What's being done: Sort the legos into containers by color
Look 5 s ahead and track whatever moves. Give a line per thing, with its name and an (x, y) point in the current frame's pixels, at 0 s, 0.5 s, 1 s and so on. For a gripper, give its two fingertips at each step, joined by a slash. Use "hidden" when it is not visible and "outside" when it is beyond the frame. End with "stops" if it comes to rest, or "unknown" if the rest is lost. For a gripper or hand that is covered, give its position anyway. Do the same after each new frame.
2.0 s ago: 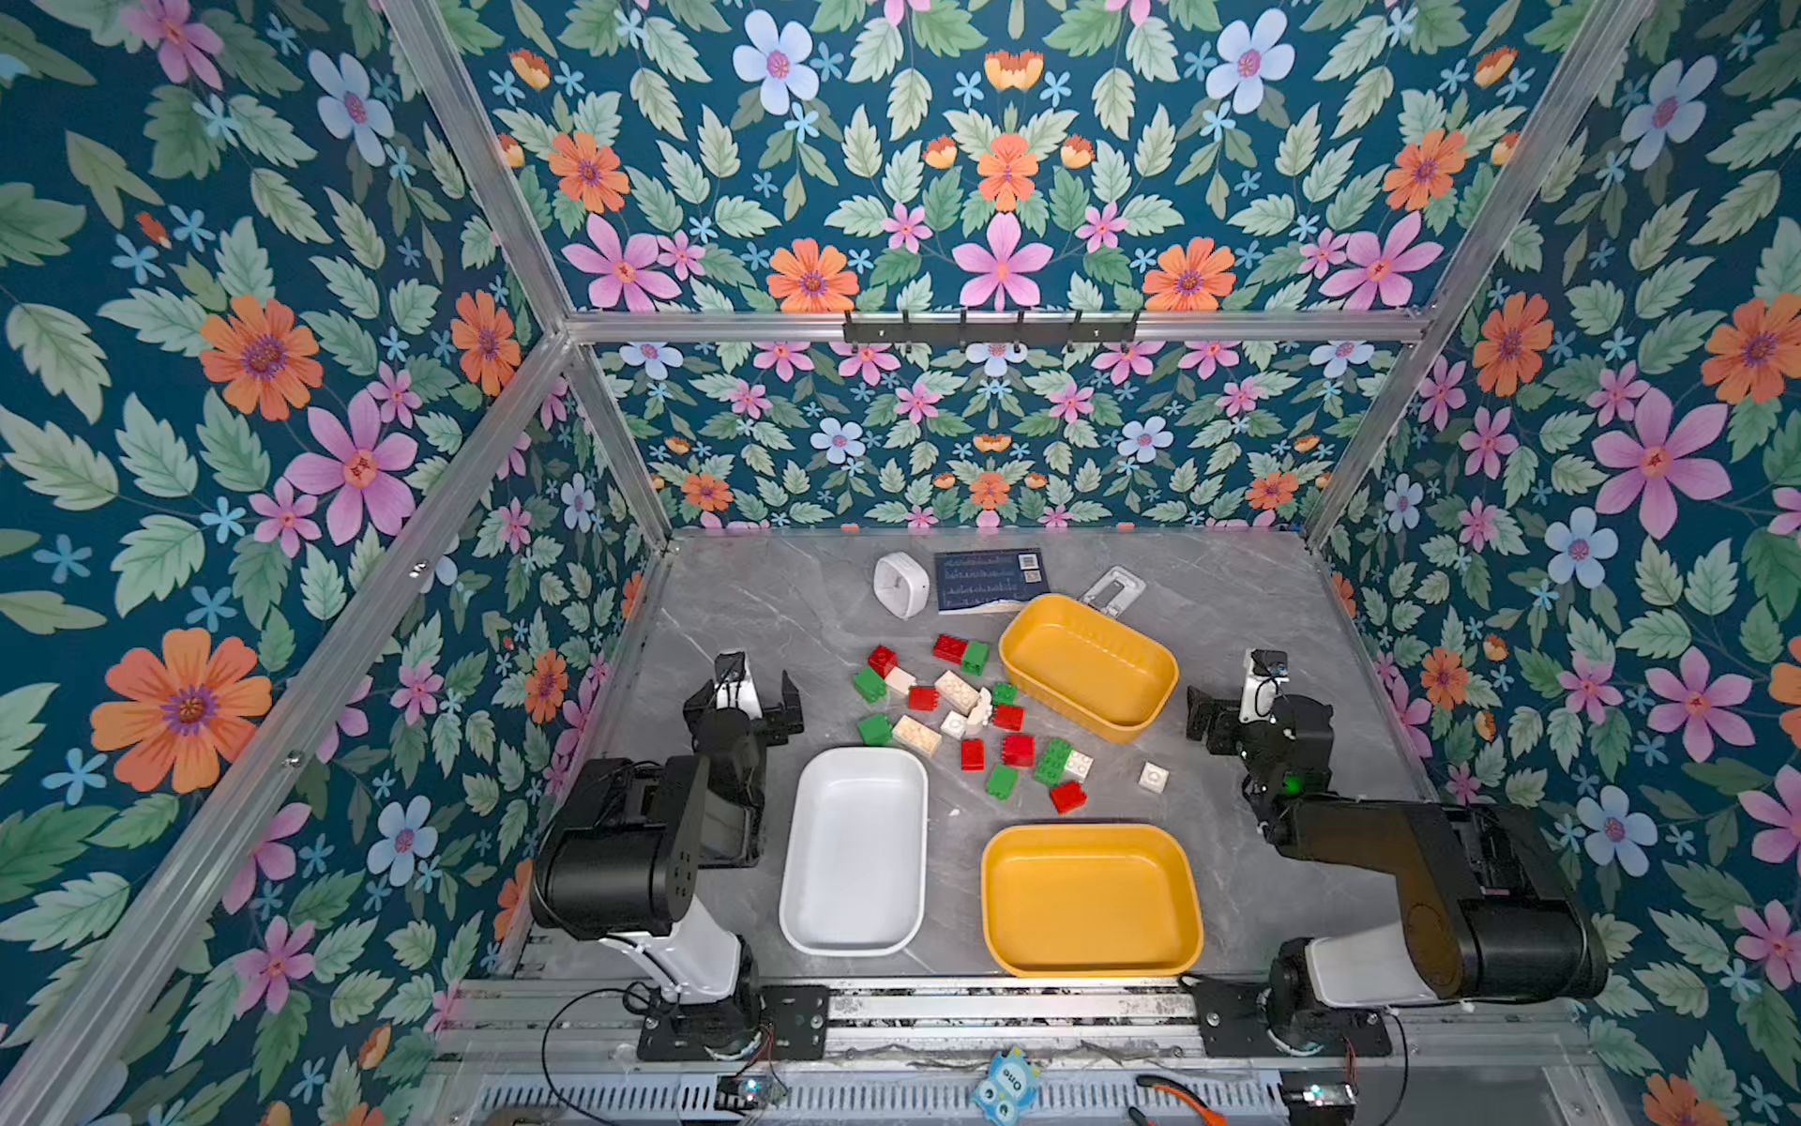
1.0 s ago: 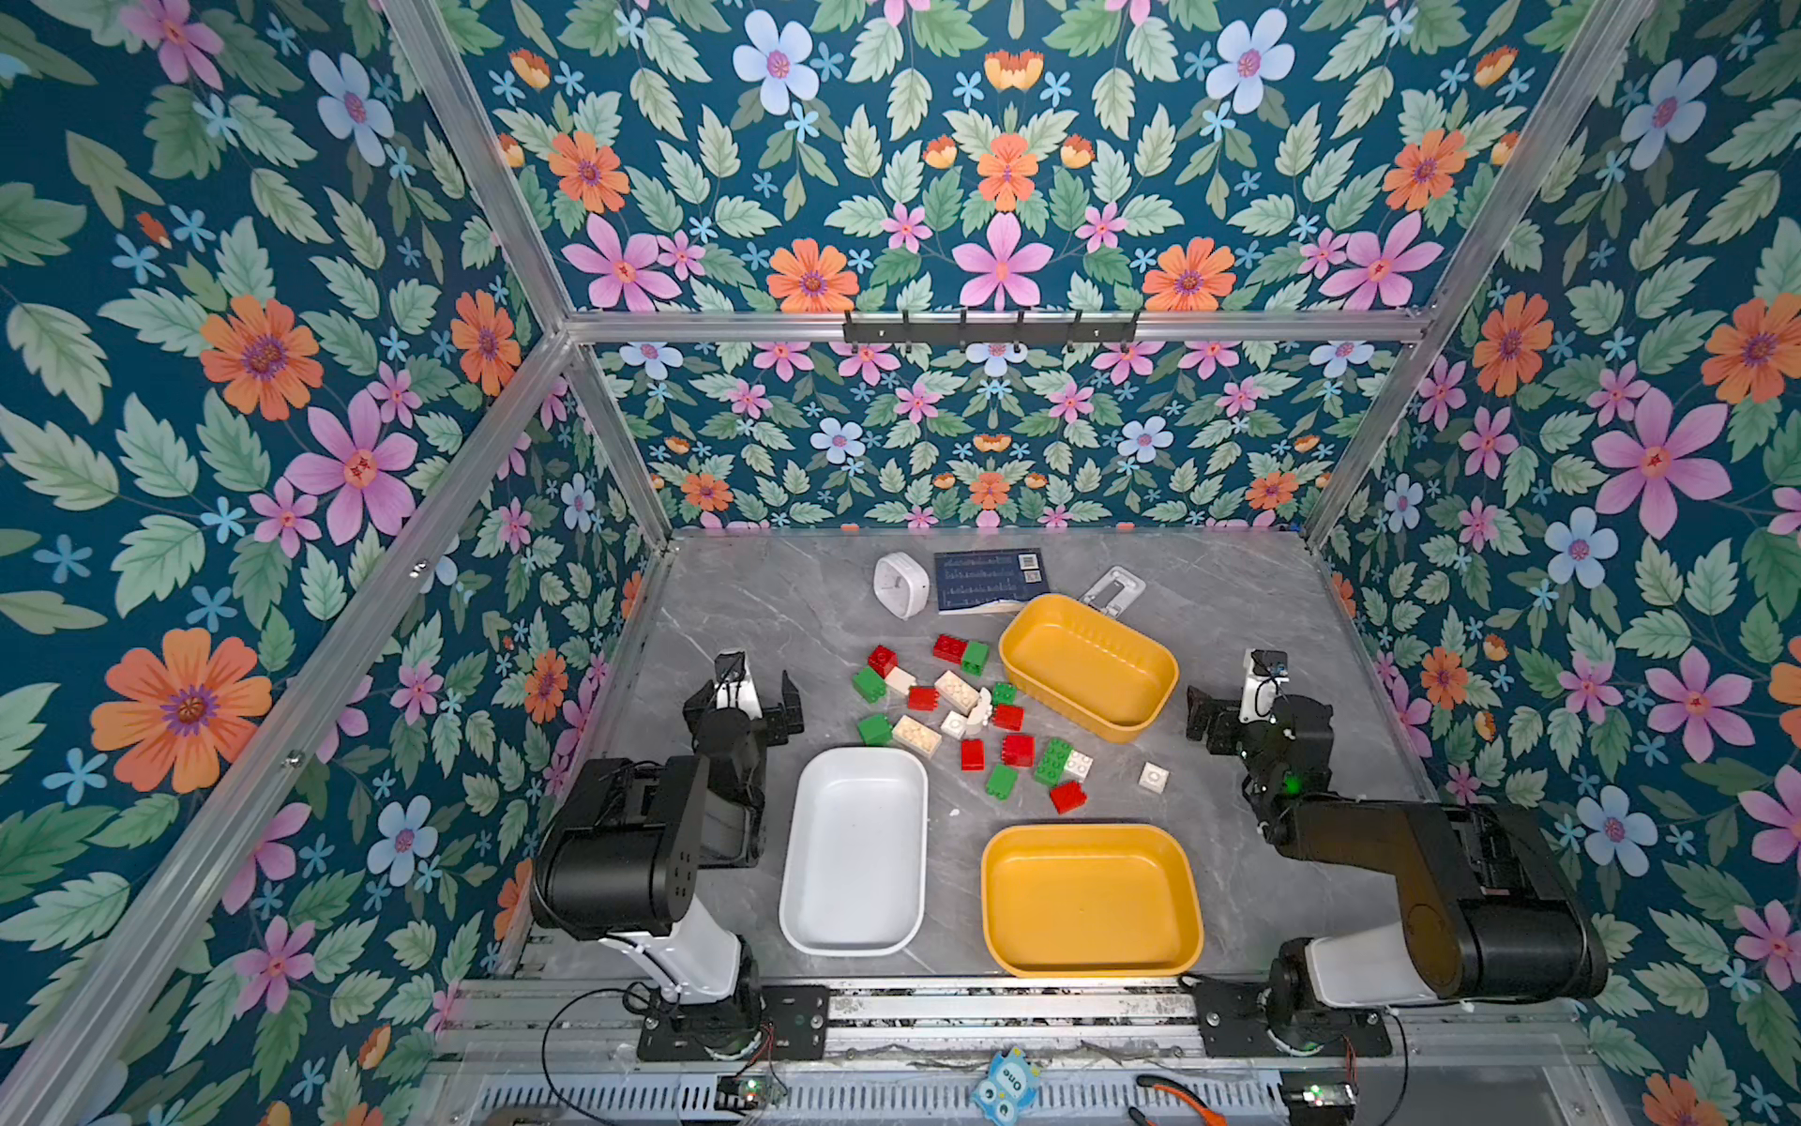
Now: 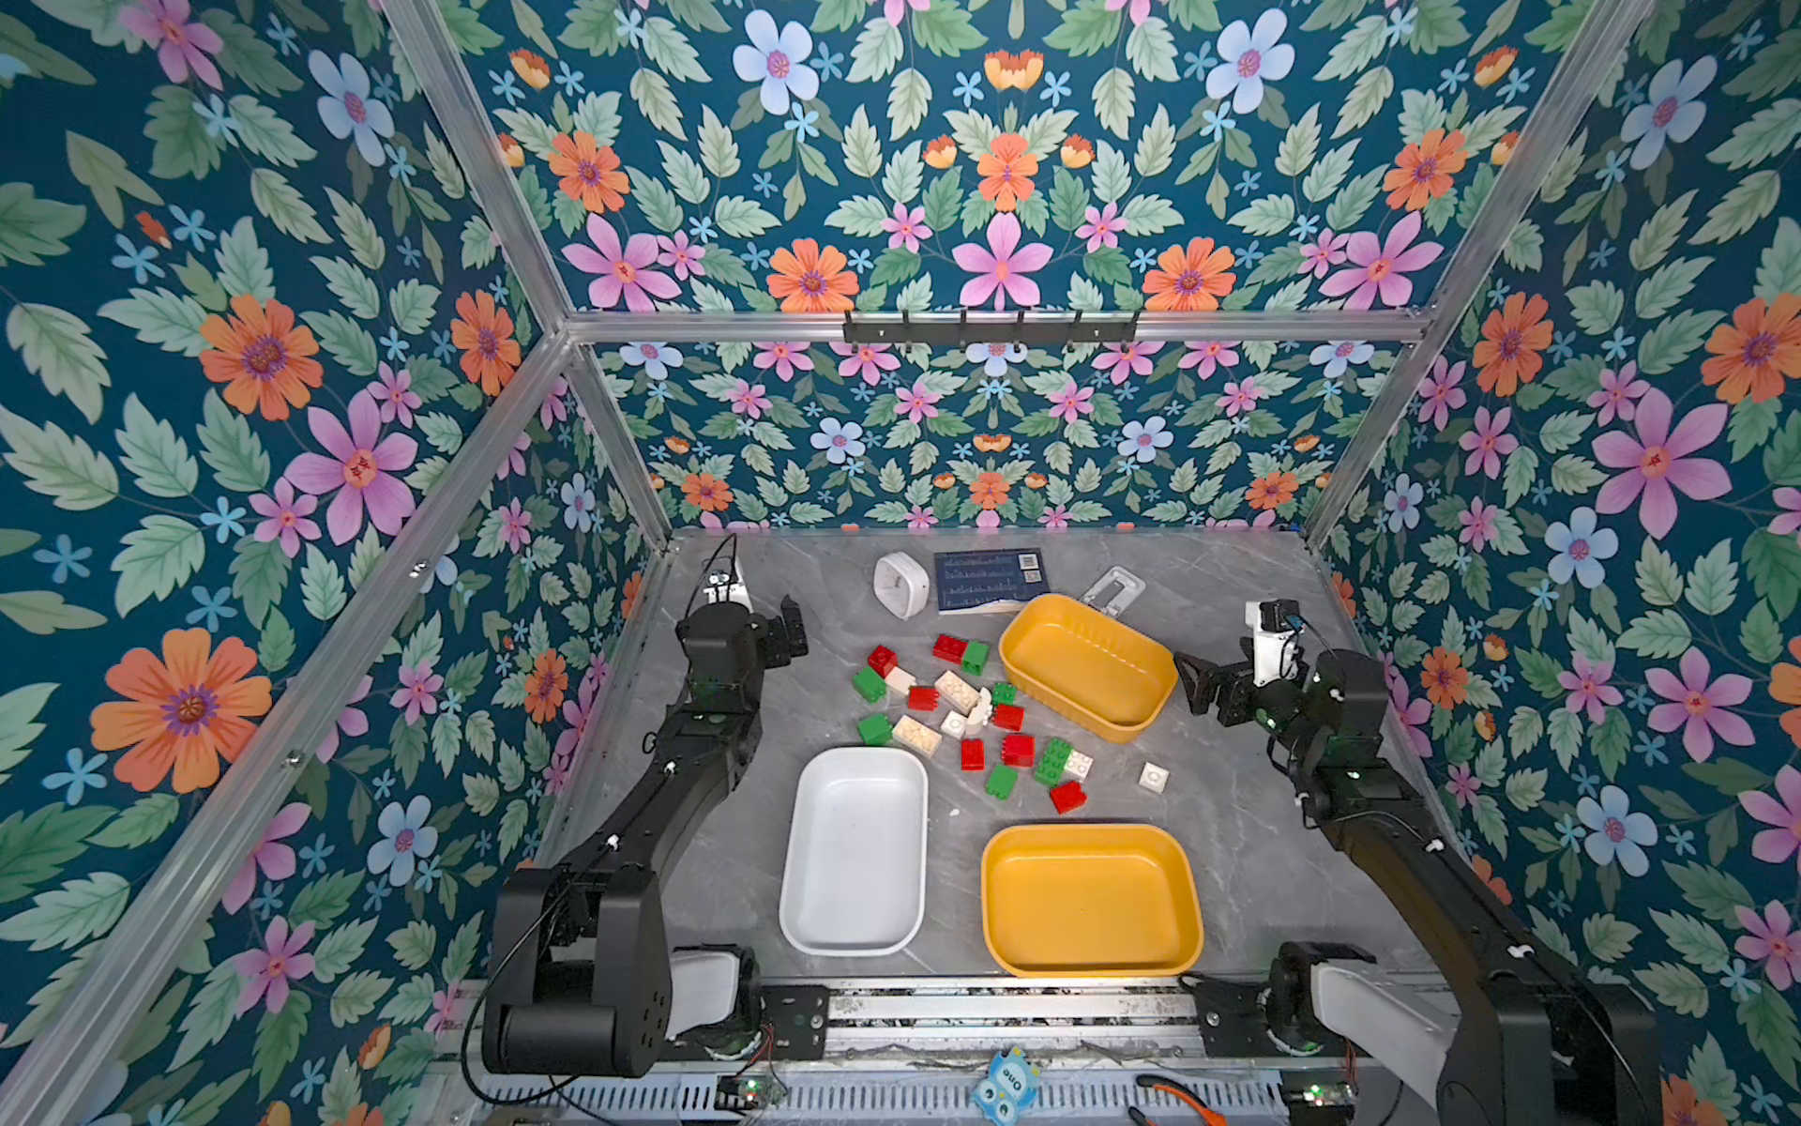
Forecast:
green square lego: (870, 684) (870, 684) (870, 684) hidden hidden hidden hidden (855, 847) stops
robot's left gripper: (710, 612)/(782, 600) (783, 652)/(839, 631) (845, 679)/(885, 664) (858, 685)/(889, 672) (848, 691)/(871, 683) (844, 676)/(862, 670) (852, 709)/(874, 704) (836, 832)/(873, 823) (834, 756)/(893, 753) (843, 695)/(883, 717) (863, 714)/(893, 739)
robot's right gripper: (1177, 655)/(1239, 642) (1146, 670)/(1189, 649) (1104, 686)/(1137, 665) (1104, 697)/(1138, 677) (1103, 700)/(1137, 681) (1103, 699)/(1137, 681) (1100, 702)/(1128, 684) stops

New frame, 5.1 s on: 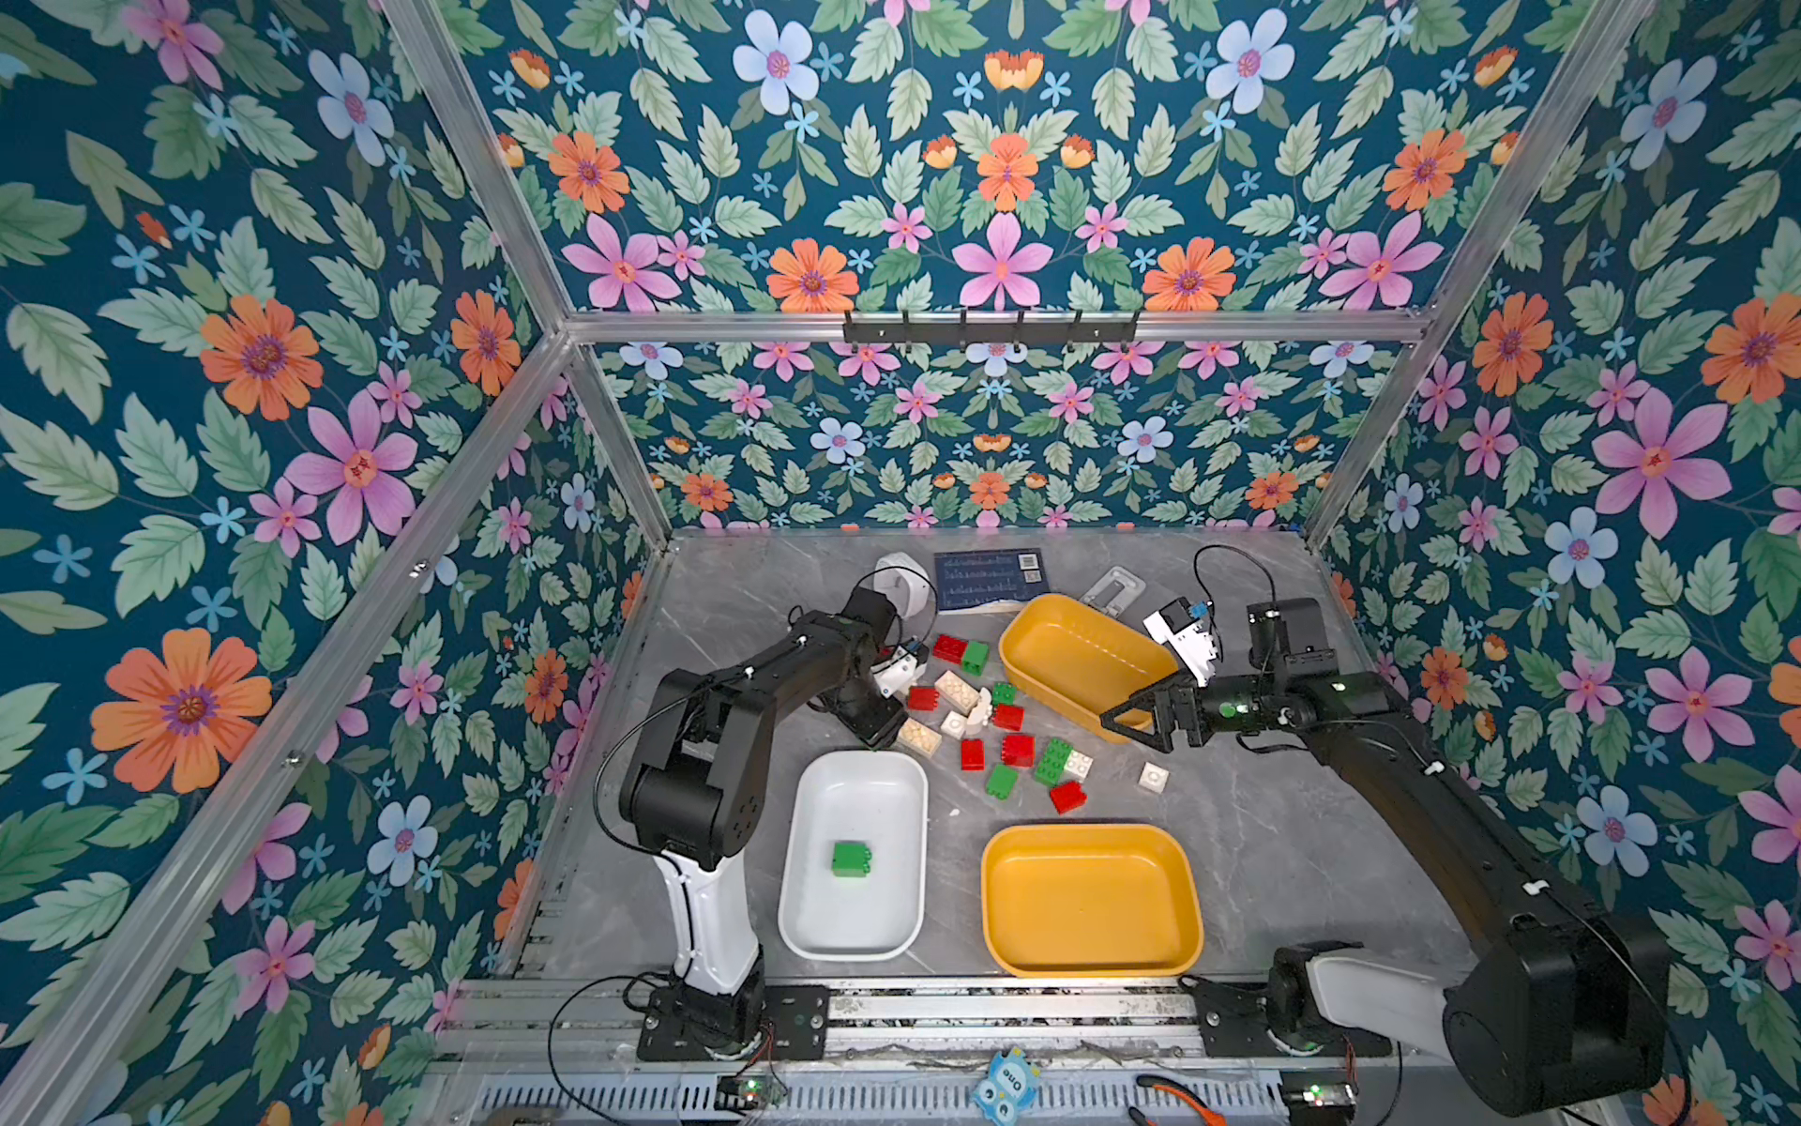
robot's left gripper: (863, 719)/(890, 743) (866, 711)/(879, 724) (859, 677)/(876, 688) (856, 763)/(875, 774) (832, 777)/(860, 799) (847, 701)/(887, 721) (865, 657)/(906, 652) (865, 658)/(896, 647) (866, 650)/(884, 644) (947, 613)/(968, 612) (1030, 623)/(1051, 625)

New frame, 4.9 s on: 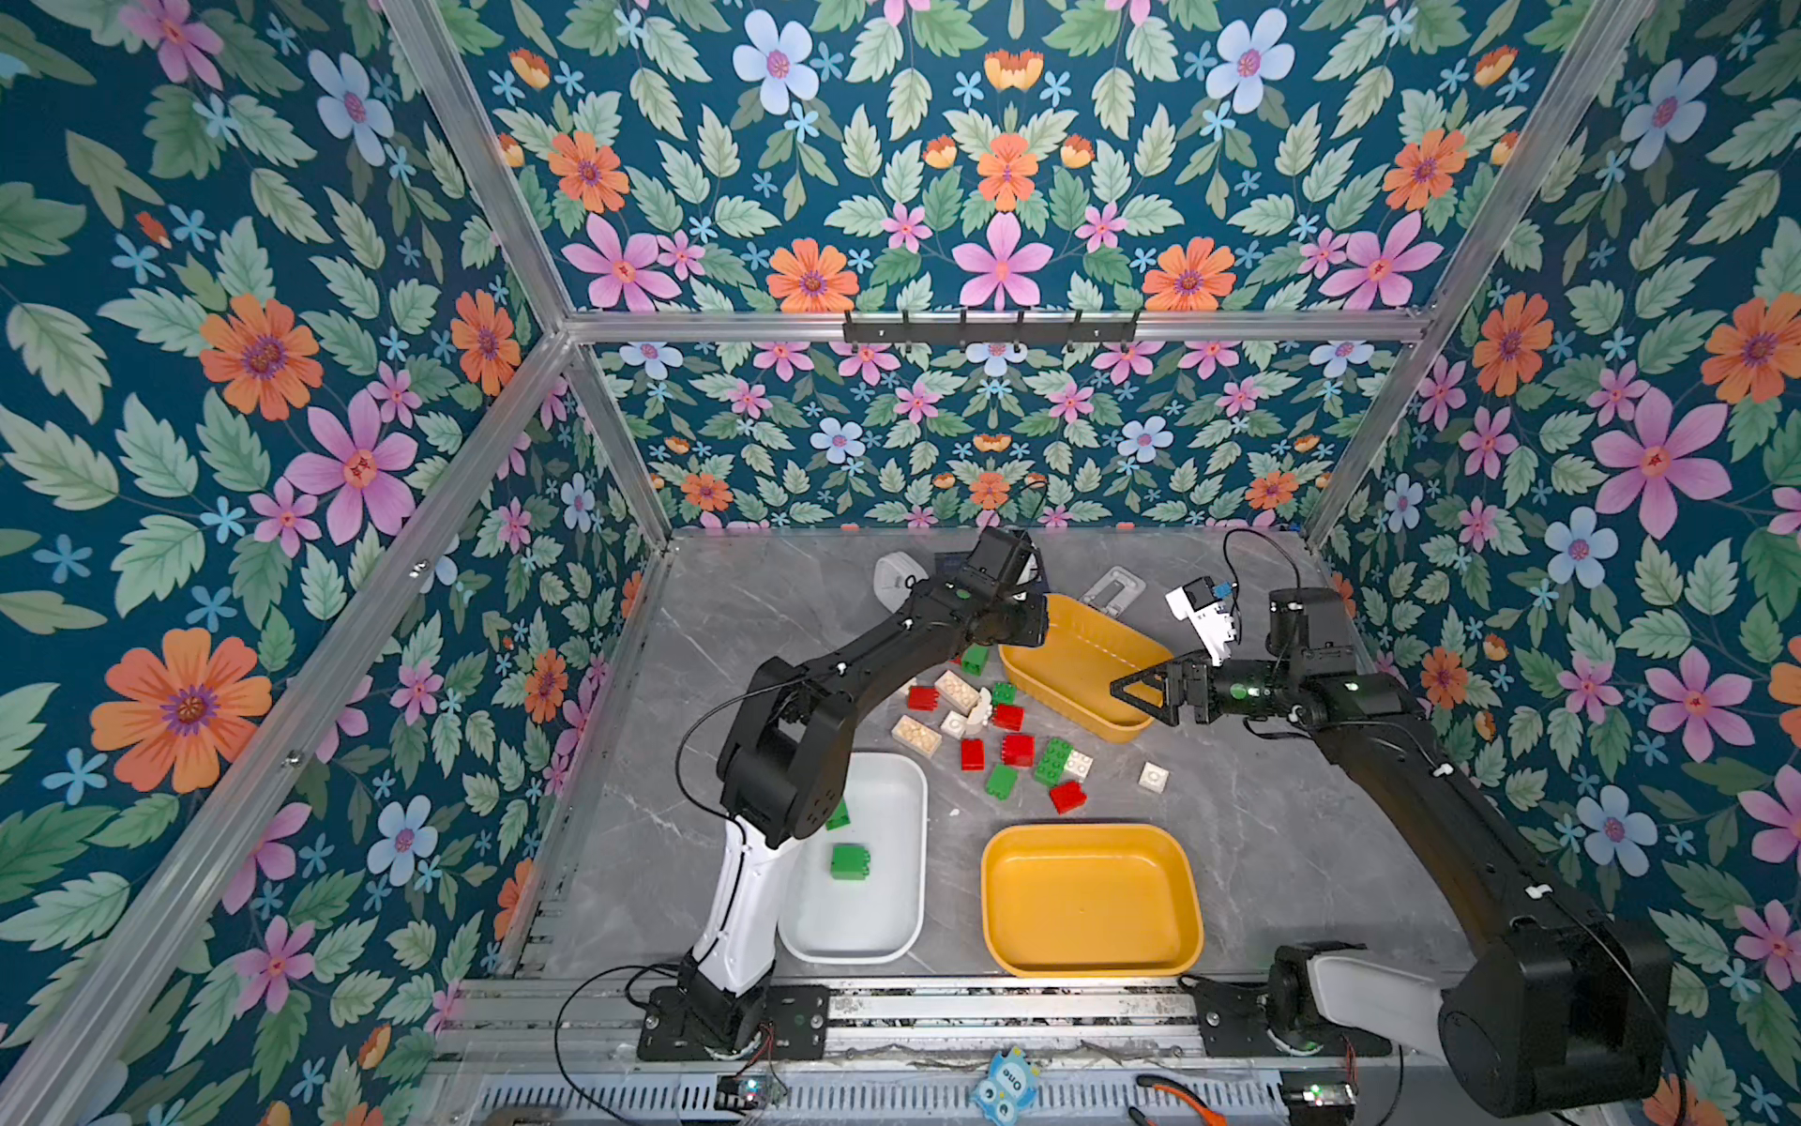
small cream lego: hidden (900, 681) (900, 681) hidden hidden hidden hidden hidden (1007, 873) stops
robot's left gripper: (1026, 621)/(1045, 622) (1009, 607)/(1055, 614) (911, 623)/(959, 620) (889, 677)/(926, 654) (884, 692)/(910, 673) (889, 679)/(904, 669) (936, 685)/(957, 681) (1012, 821)/(1035, 824) (1008, 823)/(1059, 830) (932, 720)/(981, 710) (911, 739)/(951, 716)

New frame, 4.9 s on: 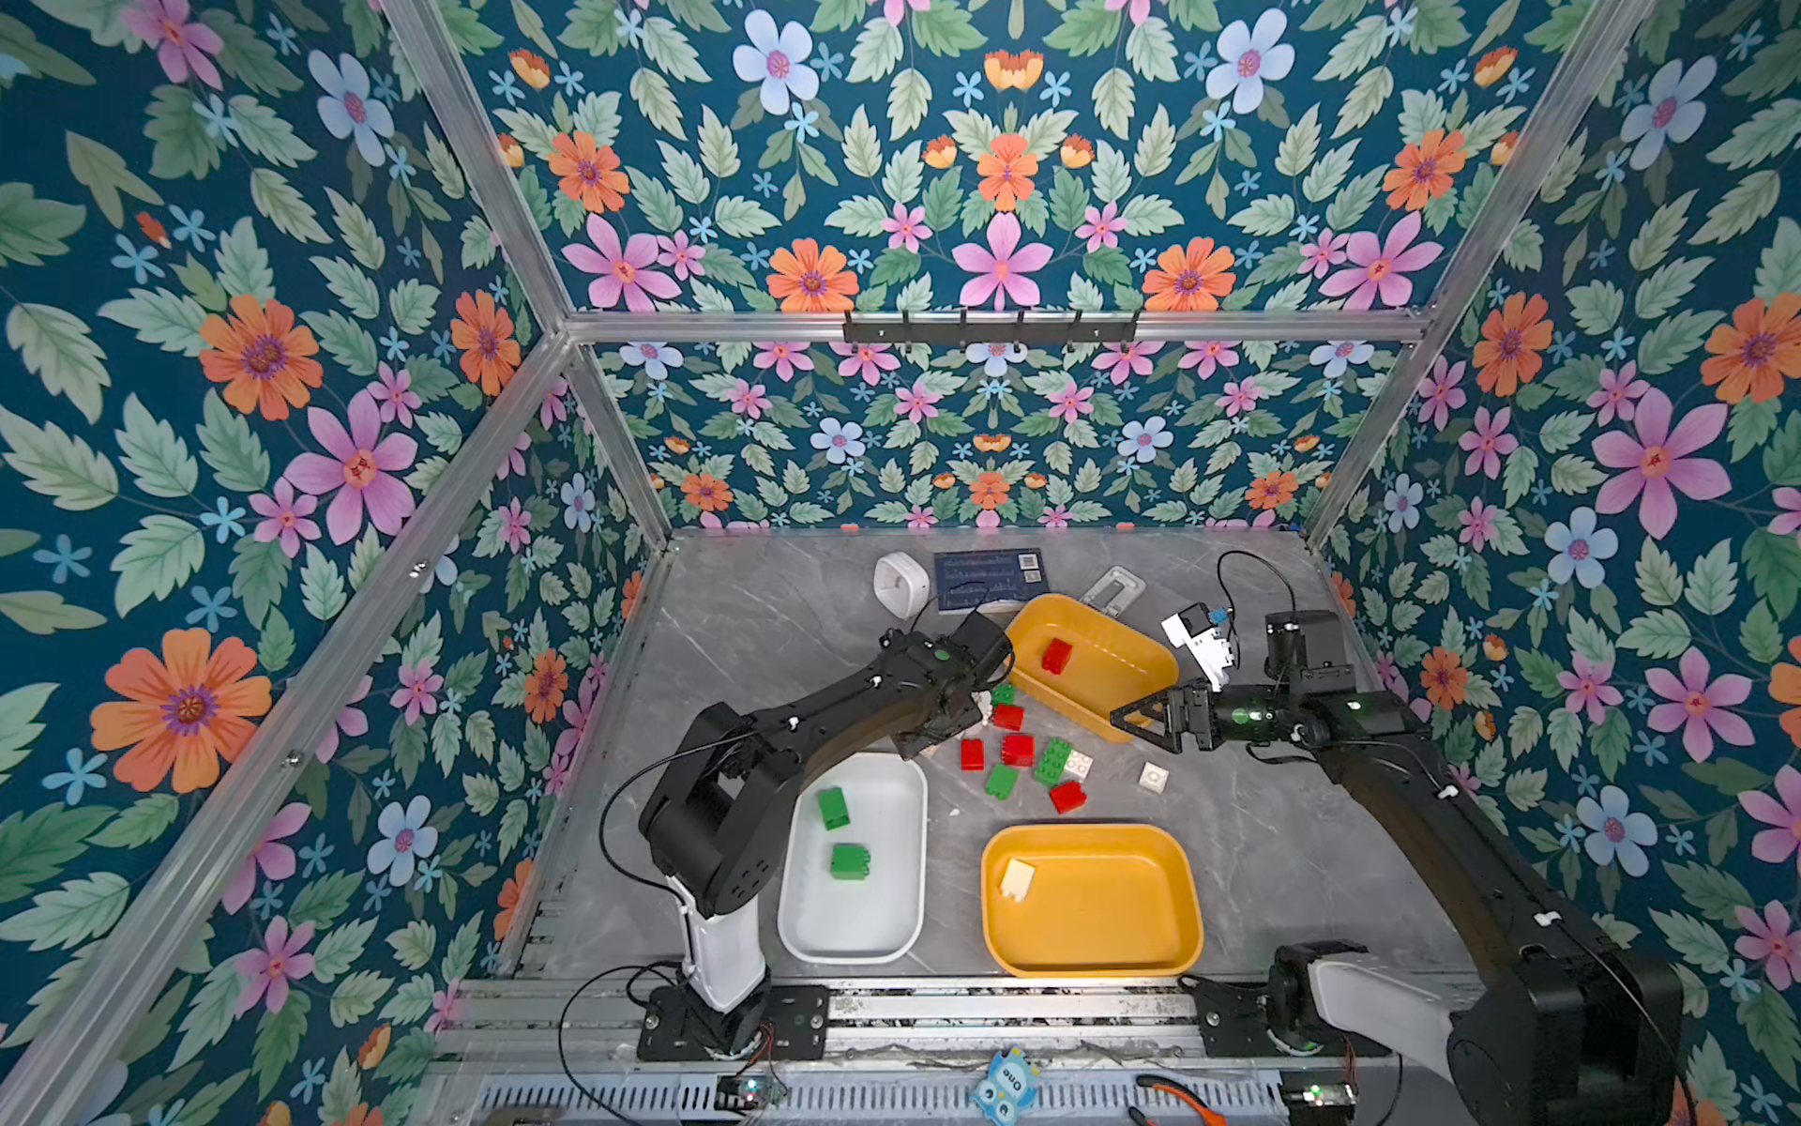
robot's left gripper: (908, 738)/(949, 716) (907, 746)/(940, 724) (909, 740)/(927, 727) (941, 703)/(961, 695) (1002, 810)/(1025, 811) (997, 865)/(1042, 868) (971, 760)/(1023, 756) (911, 680)/(960, 684) (899, 687)/(933, 656) (905, 712)/(924, 676) (910, 715)/(925, 685)

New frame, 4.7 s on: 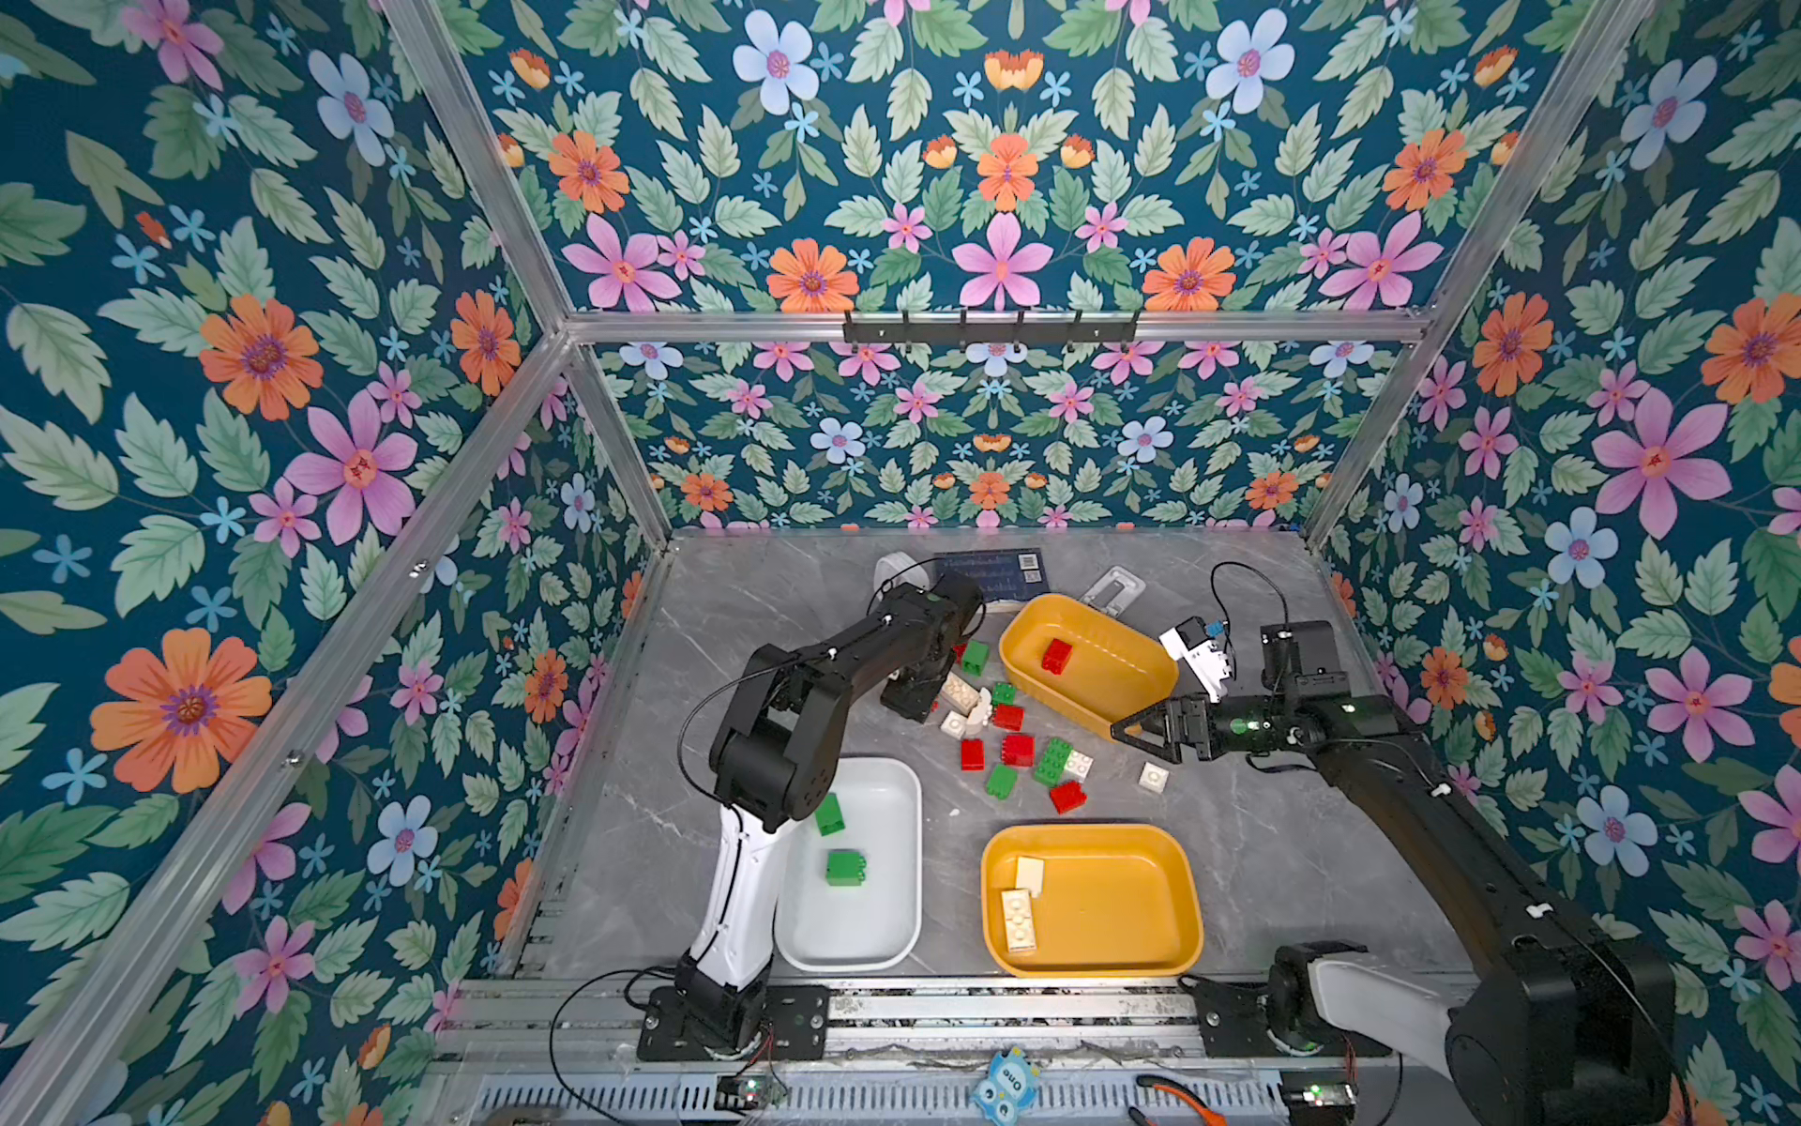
robot's left gripper: (906, 715)/(923, 681) (911, 714)/(922, 694) (907, 680)/(917, 665) (977, 603)/(996, 595) (1023, 623)/(1043, 621) (991, 617)/(1037, 617) (931, 633)/(972, 619) (924, 642)/(957, 616) (923, 660)/(952, 632) (933, 667)/(954, 646) (932, 639)/(946, 628)

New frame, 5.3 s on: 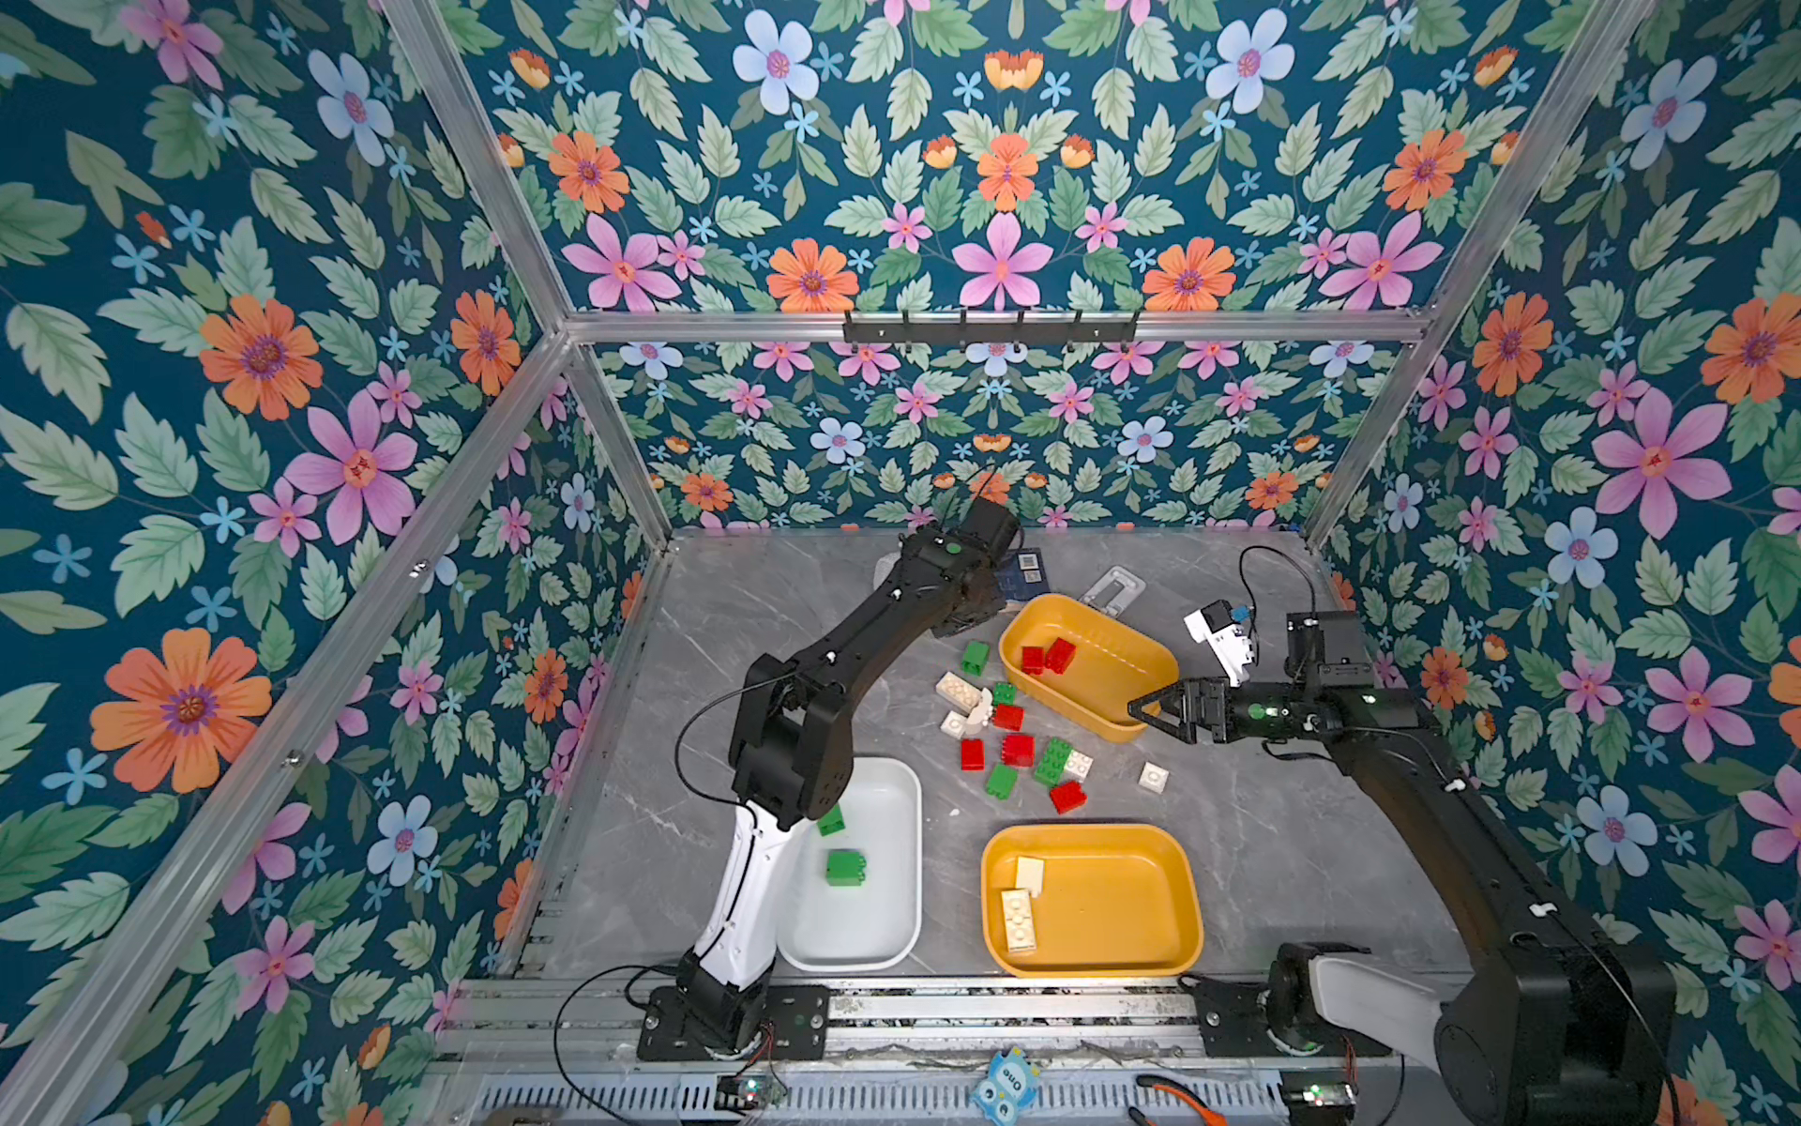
long cream lego: (957, 690) (957, 690) (957, 690) (957, 690) (957, 690) (957, 690) (957, 690) hidden hidden (1064, 888) (1098, 892)
robot's left gripper: (957, 618)/(975, 610) (1035, 618)/(1054, 618) (1023, 595)/(1068, 600) (956, 649)/(1002, 634) (935, 693)/(970, 669) (939, 704)/(964, 684) (944, 690)/(960, 679) (989, 690)/(1010, 684) (1031, 828)/(1055, 829) (1033, 851)/(1083, 853) (952, 737)/(1006, 736)

